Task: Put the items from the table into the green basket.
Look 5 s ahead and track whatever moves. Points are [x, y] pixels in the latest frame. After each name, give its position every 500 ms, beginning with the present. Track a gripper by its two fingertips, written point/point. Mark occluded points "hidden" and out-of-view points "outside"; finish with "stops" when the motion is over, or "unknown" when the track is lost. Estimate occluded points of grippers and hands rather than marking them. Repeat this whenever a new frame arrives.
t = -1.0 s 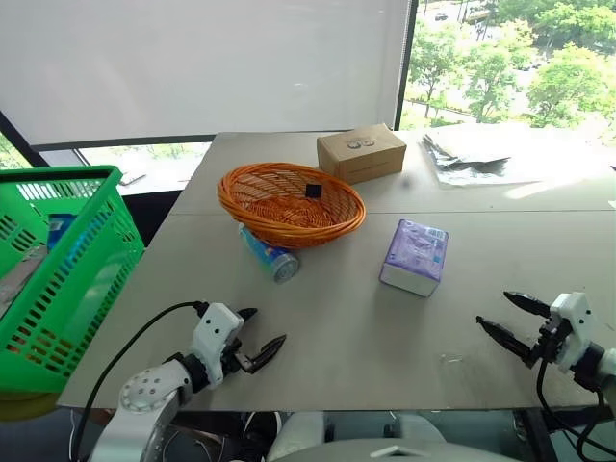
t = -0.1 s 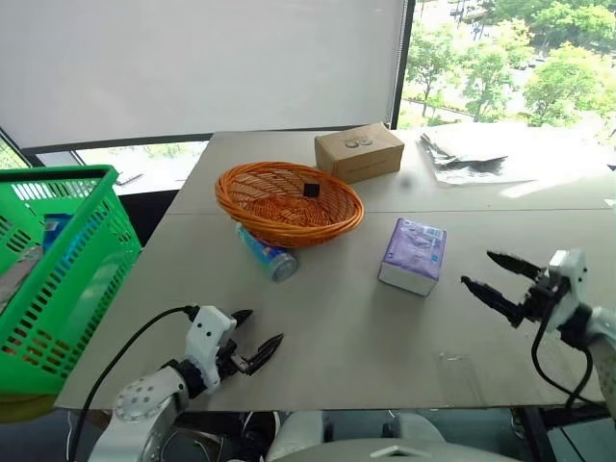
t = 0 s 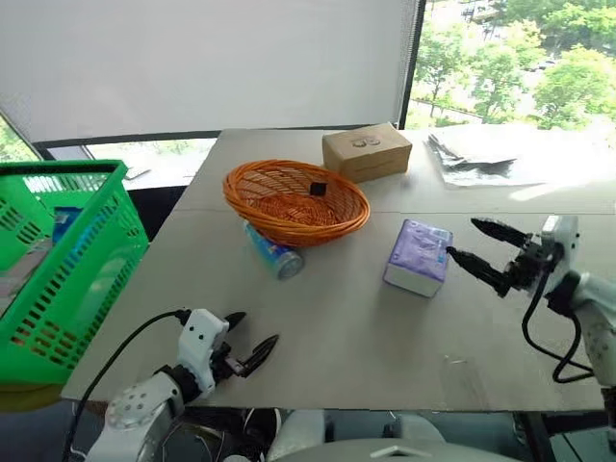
orange wicker basket: [296, 202] [343, 195] [371, 188] [437, 124] [612, 160] [585, 210] [601, 219] [601, 222] [597, 221] [603, 218] [612, 231]
green and blue can: [272, 248] [316, 237] [344, 235] [308, 240] [257, 253] [229, 269] [249, 257] [250, 258] [245, 260] [80, 115] hidden
purple tissue pack: [419, 257] [460, 278] [496, 296] [504, 292] [457, 269] [404, 254] [423, 258] [422, 260] [419, 260] [421, 259] [441, 266]
left gripper: [246, 313]/[279, 335] [185, 309]/[228, 326] [189, 304]/[234, 324] [232, 262]/[270, 288] [257, 248]/[289, 274] [268, 243]/[295, 271] [234, 245]/[268, 245] [235, 249]/[270, 251] [227, 263]/[263, 269] [56, 132]/[106, 142] [0, 178]/[44, 171]
right gripper: [471, 219]/[447, 248] [340, 183]/[329, 226] [361, 209]/[353, 230] [425, 163]/[409, 180] [595, 188]/[584, 205] [561, 211]/[560, 217] [476, 216]/[460, 253] [472, 225]/[457, 265] [469, 235]/[453, 277] [402, 183]/[398, 242] [388, 152]/[381, 212]

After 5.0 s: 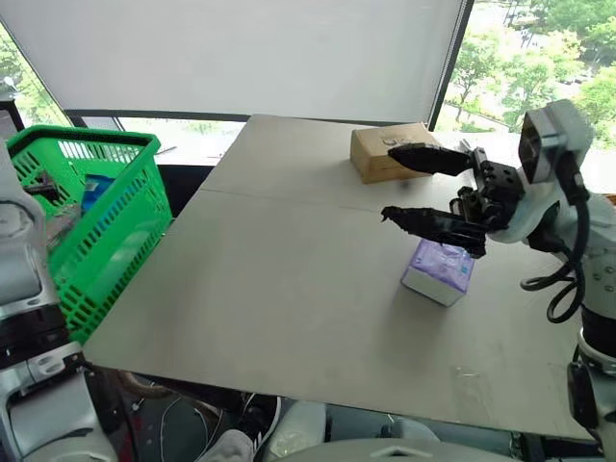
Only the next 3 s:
orange wicker basket: [612, 231] [594, 221] [576, 212] [561, 204] [558, 198] [578, 206] [587, 211]
purple tissue pack: [441, 266] [423, 261] [404, 257] [388, 252] [244, 176] [115, 183] [16, 188]
left gripper: [0, 178]/[44, 171] [132, 198]/[166, 197] [265, 218]/[288, 223] [371, 238]/[380, 244] [229, 172]/[243, 191] [95, 182]/[120, 203] [0, 190]/[28, 211]
right gripper: [388, 152]/[381, 212] [435, 191]/[420, 242] [483, 229]/[459, 272] [521, 257]/[490, 293] [444, 199]/[423, 245] [428, 184]/[413, 233] [419, 174]/[406, 226]

